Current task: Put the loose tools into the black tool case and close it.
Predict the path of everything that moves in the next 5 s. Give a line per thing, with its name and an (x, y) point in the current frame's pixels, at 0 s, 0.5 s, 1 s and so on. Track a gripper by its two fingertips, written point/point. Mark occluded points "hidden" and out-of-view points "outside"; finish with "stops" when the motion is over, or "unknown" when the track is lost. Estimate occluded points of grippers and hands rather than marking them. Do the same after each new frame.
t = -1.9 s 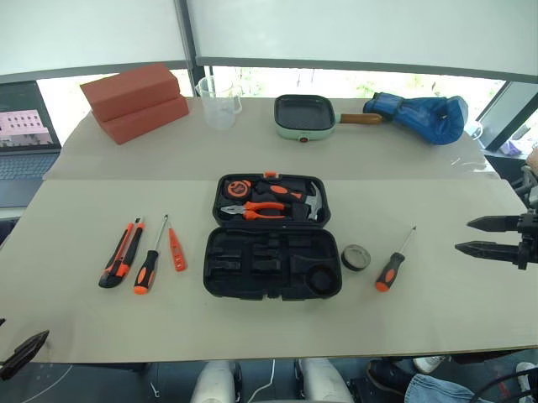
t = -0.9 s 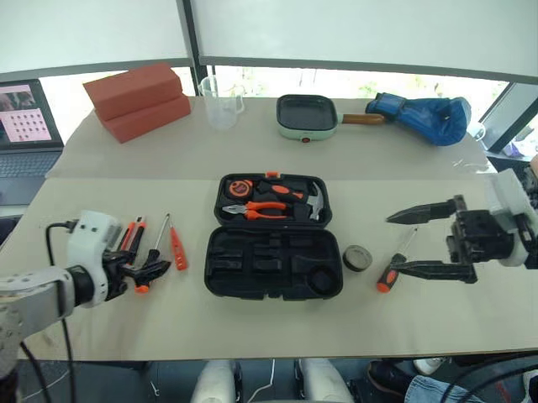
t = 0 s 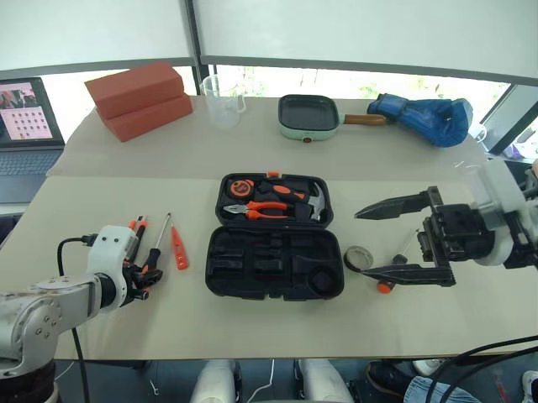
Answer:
black and orange screwdriver: (153, 258) (160, 214) (244, 218) (257, 228) (271, 237) stops
orange voltage tester pen: (179, 248) (183, 245) (185, 244) (185, 244) (186, 244) (186, 243) (186, 243) (189, 242) (188, 242) stops
orange and black utility knife: (124, 252) (129, 249) (131, 247) (132, 247) (132, 247) hidden hidden (137, 242) (136, 242) (135, 243) hidden
left gripper: (140, 269)/(162, 272) (148, 223)/(165, 227) (219, 217)/(225, 234) (233, 224)/(235, 237) (247, 230)/(245, 240) (249, 225)/(245, 239) (260, 231)/(258, 235) (264, 235)/(262, 239) (265, 231)/(264, 235) (267, 227)/(265, 231) (252, 200)/(251, 215)
right gripper: (354, 216)/(360, 272) (351, 213)/(358, 271) (354, 218)/(354, 269) (362, 218)/(357, 268) (370, 218)/(361, 268) (370, 216)/(360, 264) (368, 222)/(358, 269) (370, 224)/(360, 269) (373, 225)/(361, 269) (376, 227)/(362, 268) (400, 231)/(375, 261)

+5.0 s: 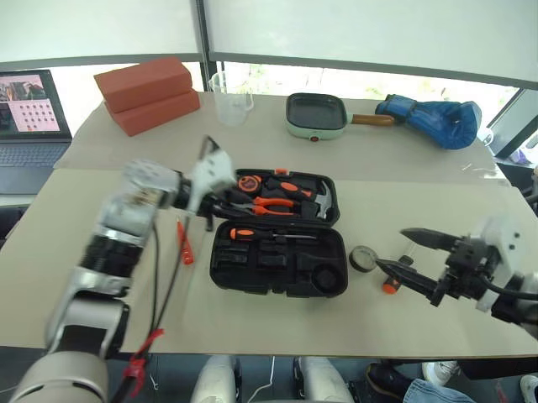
black and orange screwdriver: (403, 266) (398, 264) (401, 266) (385, 244) (369, 222) (321, 234) (296, 246) stops
orange and black utility knife: hidden (132, 246) (129, 248) (126, 250) (122, 253) hidden (129, 248) (128, 249) stops
left gripper: (252, 200)/(251, 215) (242, 224)/(229, 269) (261, 222)/(250, 269) (247, 227)/(238, 274) (233, 232)/(227, 278) (214, 239)/(212, 286) (205, 238)/(206, 285) (208, 232)/(211, 277) (212, 228)/(215, 272) (213, 225)/(217, 269) (215, 226)/(220, 269)
right gripper: (400, 231)/(375, 261) (496, 314)/(457, 328) (415, 269)/(380, 273) (401, 248)/(375, 256) (386, 228)/(370, 239) (339, 232)/(333, 245) (313, 238)/(312, 253) (308, 233)/(309, 257) (291, 233)/(292, 237) (285, 242)/(285, 246) (274, 228)/(274, 233)

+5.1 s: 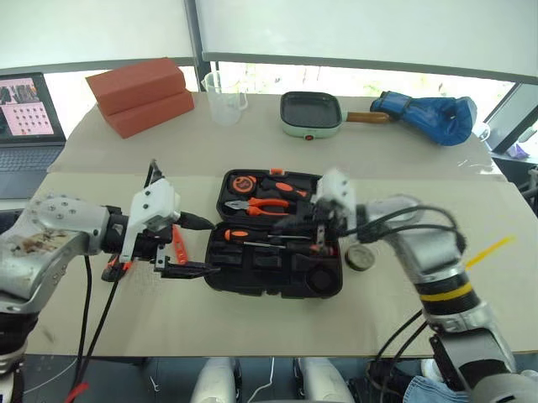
orange voltage tester pen: (179, 245) (177, 247) (182, 244) (180, 245) (180, 245) (173, 244) (173, 234) (206, 240) (239, 246) (252, 250) (251, 251)
left gripper: (215, 227)/(221, 269) (108, 275)/(140, 296) (129, 232)/(163, 245) (161, 222)/(184, 233) (166, 235)/(195, 248) (166, 238)/(183, 245) (168, 233)/(178, 236) (200, 237)/(204, 243) (231, 241)/(231, 249) (243, 245)/(241, 254) (235, 228)/(228, 260)
right gripper: (272, 225)/(272, 231) (324, 206)/(327, 251) (319, 210)/(323, 257) (312, 218)/(307, 265) (309, 219)/(302, 265) (313, 225)/(306, 275) (318, 233)/(314, 285) (321, 238)/(315, 289) (324, 242)/(317, 294) stops

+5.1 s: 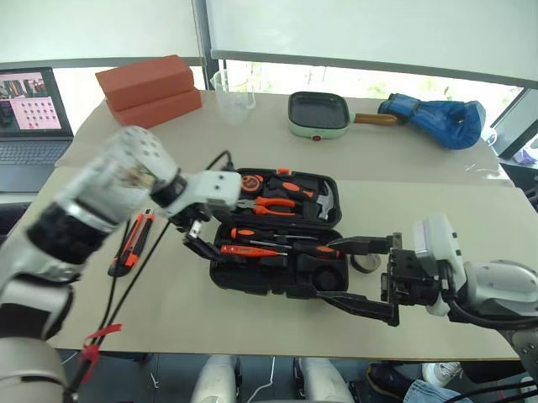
left gripper: (233, 223)/(224, 261) (262, 235)/(261, 239) (261, 240)/(260, 244) (259, 249)/(258, 253) (256, 250)/(255, 254) (250, 247)/(250, 251) (250, 249)/(250, 253) (196, 242)/(206, 251) (103, 222)/(135, 238) (105, 250)/(138, 259) (121, 248)/(148, 255)
right gripper: (327, 244)/(317, 294) (330, 239)/(320, 285) (329, 236)/(318, 281) (328, 232)/(317, 278) (328, 231)/(317, 276) (327, 229)/(317, 274) (326, 229)/(316, 275) (311, 224)/(305, 271) (289, 219)/(288, 266) (281, 232)/(284, 279) (285, 235)/(287, 285)

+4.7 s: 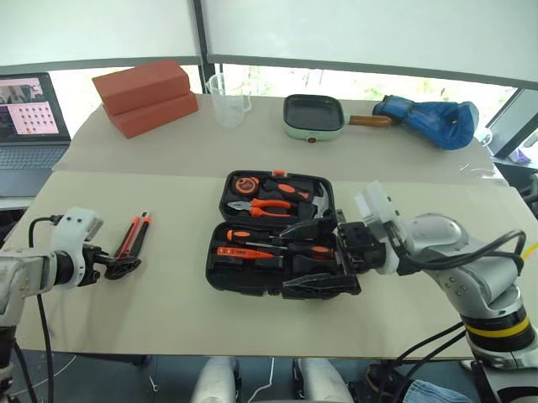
orange and black utility knife: (129, 247) (143, 239) (176, 216) (239, 262) (259, 278) (256, 273) (258, 273) (260, 275) stops
left gripper: (109, 254)/(141, 261) (129, 244)/(152, 251) (166, 215)/(182, 227) (220, 256)/(226, 272) (238, 270)/(240, 289) (236, 264)/(238, 283) (235, 261)/(238, 285) (239, 258)/(237, 278) (245, 261)/(241, 270) (248, 266)/(245, 272) (251, 270)/(247, 275)
right gripper: (279, 234)/(282, 284) (289, 235)/(290, 285) (299, 238)/(298, 288) (315, 250)/(309, 300) (322, 255)/(313, 304) (323, 254)/(315, 303) (325, 257)/(316, 304) stops

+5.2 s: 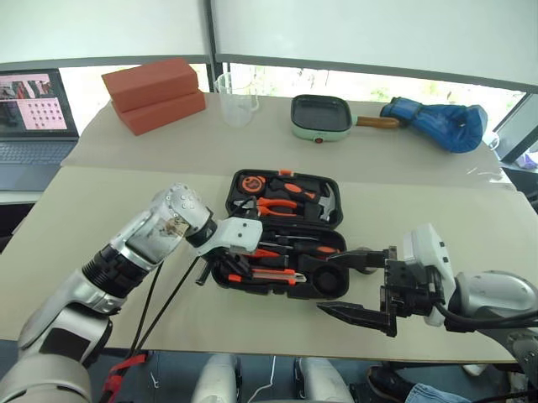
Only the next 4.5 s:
roll of black tape: (367, 261) (366, 261) (365, 260) (364, 260) (366, 260) (361, 250) (337, 272) (329, 281) stops
left gripper: (251, 271)/(248, 276) (236, 253)/(232, 268) (215, 228)/(211, 258) (222, 216)/(224, 259) (234, 205)/(240, 251) (241, 210)/(247, 259) (245, 223)/(249, 271) (246, 222)/(241, 269) (218, 217)/(221, 242) (211, 235)/(211, 242)
right gripper: (326, 259)/(317, 305) (381, 265)/(367, 303) (451, 274)/(430, 300) (399, 256)/(388, 289) (366, 257)/(359, 277) (357, 253)/(351, 261) (335, 276)/(327, 285) (323, 277)/(325, 310) (350, 246)/(347, 262) (355, 245)/(354, 250)

